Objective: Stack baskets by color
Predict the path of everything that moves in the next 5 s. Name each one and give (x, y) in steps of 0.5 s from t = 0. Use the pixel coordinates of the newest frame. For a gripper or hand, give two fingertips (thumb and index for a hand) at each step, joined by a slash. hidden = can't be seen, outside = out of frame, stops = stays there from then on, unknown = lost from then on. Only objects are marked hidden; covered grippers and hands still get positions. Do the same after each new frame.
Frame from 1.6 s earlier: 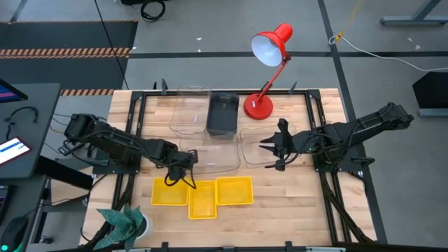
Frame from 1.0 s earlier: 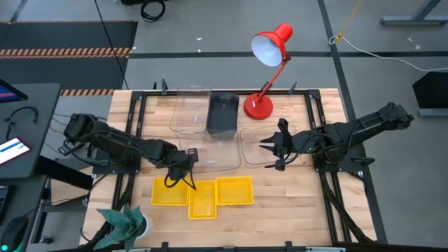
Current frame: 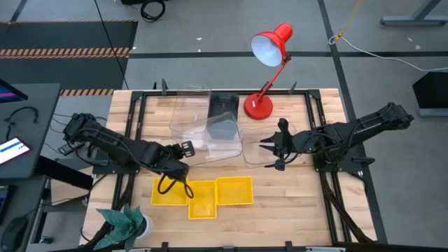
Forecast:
clear plastic container: (209, 139) (199, 123) (190, 107) (181, 91) (184, 96) (188, 101) (188, 106) (189, 112) stops
robot's left gripper: (182, 148)/(182, 148) (178, 145)/(178, 145) (171, 133)/(171, 133) (174, 122)/(174, 122) (186, 121)/(186, 121) (188, 128)/(188, 128) (188, 131)/(188, 133) (189, 127)/(189, 136) (221, 134)/(218, 141) (246, 138)/(242, 146) (246, 143)/(241, 149)
robot's right gripper: (259, 145)/(260, 142) (259, 145)/(260, 141) (259, 144)/(260, 140) (259, 144)/(259, 140) (258, 144)/(259, 140) (258, 144)/(259, 141) (258, 144)/(259, 141) (259, 145)/(260, 141) (267, 147)/(268, 145) (272, 154)/(272, 152) (275, 146)/(275, 144)

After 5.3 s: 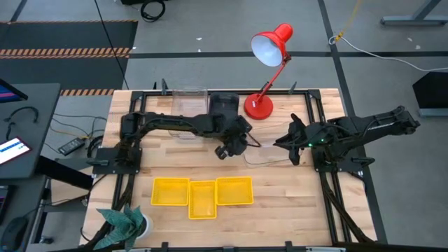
clear plastic container: (270, 145) (269, 144) (268, 139) (267, 133) (263, 125) (254, 116) (237, 107) (214, 99) (192, 95) (185, 100) (186, 110)
robot's left gripper: (246, 143)/(241, 148) (245, 147)/(240, 150) (242, 148)/(239, 151) (240, 150)/(240, 151) (238, 149)/(238, 149) (239, 145)/(239, 145) (224, 138)/(223, 139) (212, 130)/(212, 130) (191, 129)/(191, 130) (184, 130)/(184, 130) (185, 138)/(185, 139)
robot's right gripper: (275, 144)/(275, 142) (275, 145)/(275, 142) (273, 148)/(273, 146) (277, 146)/(277, 144) (284, 136)/(284, 134) (287, 132)/(287, 131) stops

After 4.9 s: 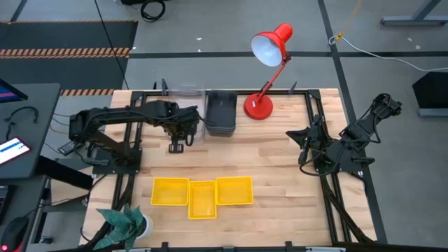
yellow basket: (170, 191) (170, 191) (170, 191) (170, 191) (170, 191) (170, 191) (170, 190) (167, 187) (188, 176) (196, 197) (198, 205)
robot's left gripper: (185, 137)/(185, 137) (186, 131)/(186, 138) (188, 130)/(188, 139) (190, 164)/(188, 170) (181, 183)/(180, 190) (178, 173)/(177, 183) (173, 177)/(172, 183) (171, 175)/(171, 175) (195, 159)/(195, 159) (210, 190)/(209, 190) (212, 200)/(211, 200)

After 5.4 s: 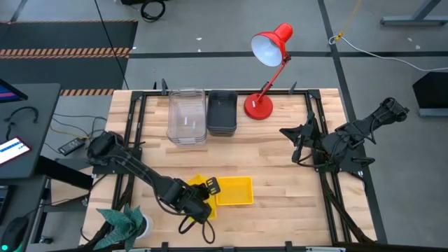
yellow basket: (196, 197) (196, 198) (197, 198) (198, 199) (195, 201) (195, 201) (193, 205) stops
yellow basket: (202, 200) (201, 197) (200, 198) (199, 199) (196, 200) (196, 200) (193, 205) stops
robot's left gripper: (209, 192)/(209, 192) (206, 192)/(205, 193) (210, 187)/(204, 191) (205, 190)/(204, 191) (205, 192)/(204, 192) (205, 194)/(201, 196) (203, 196)/(202, 196) (200, 198)/(199, 199) (200, 198)/(199, 198) (202, 193)/(196, 197) (218, 183)/(213, 186)

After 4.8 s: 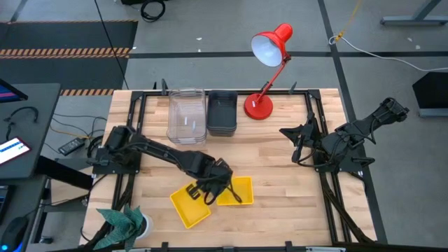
yellow basket: (234, 190) (234, 190) (234, 190) (231, 181) (216, 182) (200, 191) (192, 199) (188, 201) stops
robot's left gripper: (215, 183)/(211, 187) (224, 186)/(215, 190) (223, 187)/(217, 188) (219, 187)/(219, 188) (214, 197)/(214, 198) (207, 209)/(208, 210) (198, 219)/(198, 220) (190, 220)/(190, 220) (189, 215)/(191, 219) (201, 200)/(205, 209) (214, 178)/(215, 182)
robot's right gripper: (280, 130)/(280, 130) (279, 131)/(279, 130) (279, 131)/(279, 131) (279, 131)/(279, 131) (283, 130)/(283, 130) (281, 136)/(281, 135) (281, 142)/(281, 141) (280, 143)/(280, 143) (280, 143)/(280, 143) (280, 144)/(280, 144) (282, 153)/(282, 152)

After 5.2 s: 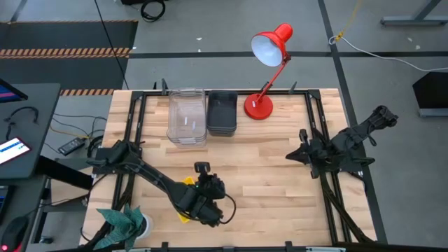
human hand: outside outside outside outside outside outside outside outside (1, 241)/(9, 227) (1, 228)/(15, 213) (1, 229)/(15, 215)
robot's left gripper: (216, 176)/(216, 177) (213, 159)/(213, 160) (208, 156)/(208, 156) (185, 150)/(185, 150) (182, 147)/(182, 149) (173, 158)/(173, 159) (165, 171)/(164, 172) (166, 175)/(165, 177) stops

